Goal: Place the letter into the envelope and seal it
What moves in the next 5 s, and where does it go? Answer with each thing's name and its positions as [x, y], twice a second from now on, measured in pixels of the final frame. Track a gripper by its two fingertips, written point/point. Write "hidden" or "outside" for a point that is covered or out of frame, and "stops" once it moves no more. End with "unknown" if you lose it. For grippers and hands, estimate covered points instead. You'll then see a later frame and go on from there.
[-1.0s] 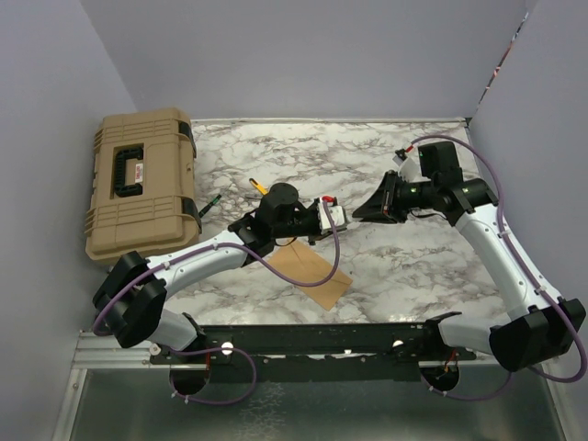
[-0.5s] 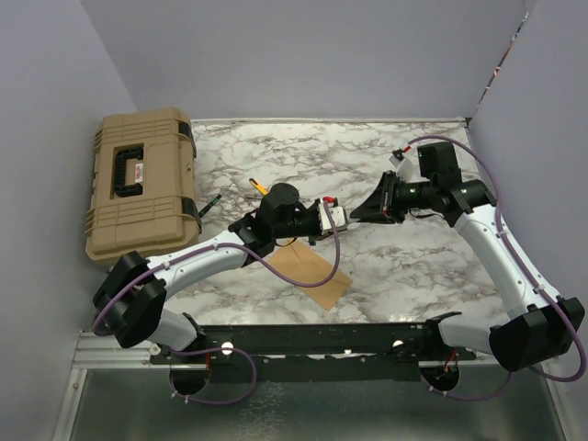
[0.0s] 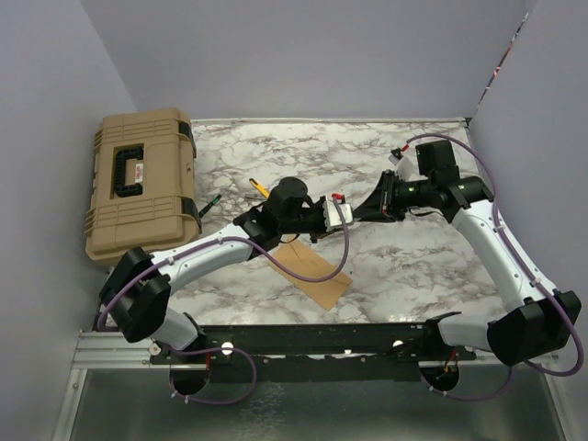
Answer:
robot's left gripper: [348, 223]/[348, 226] [351, 224]/[351, 227] [351, 229]/[351, 232] [353, 230]/[354, 233] [352, 235]/[352, 238] [346, 251]/[346, 254] [349, 231]/[350, 234] [357, 227]/[358, 230] stops
robot's right gripper: [354, 217]/[356, 218] [358, 218]/[360, 219] [358, 225]/[360, 226] [358, 225]/[359, 226] [355, 233]/[356, 235] [349, 249]/[351, 250] [346, 223]/[355, 229] [349, 206]/[365, 215] [353, 208]/[360, 209] [350, 210]/[358, 210] [354, 212]/[355, 212]

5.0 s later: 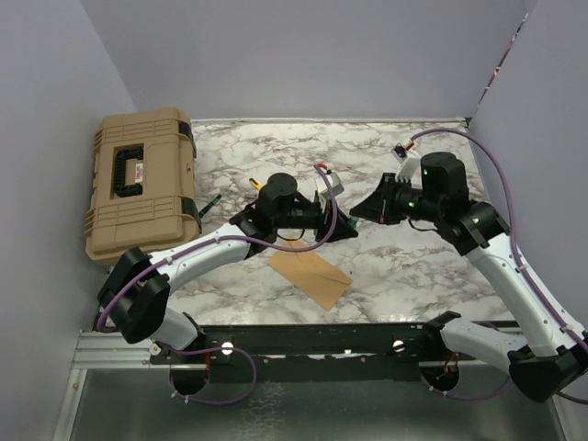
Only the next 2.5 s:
green and white glue stick: [352, 223] [343, 220] [298, 217] hidden hidden [271, 213]
robot's left gripper: [358, 229]/[358, 232] [348, 224]/[349, 226] [302, 224]/[304, 224] [274, 218]/[278, 218] [260, 218]/[278, 219] [246, 160]/[278, 158]
robot's right gripper: [354, 212]/[355, 212] [345, 212]/[346, 212] [323, 191]/[343, 198] [341, 211]/[363, 220] [347, 219]/[372, 227] [378, 206]/[414, 214]

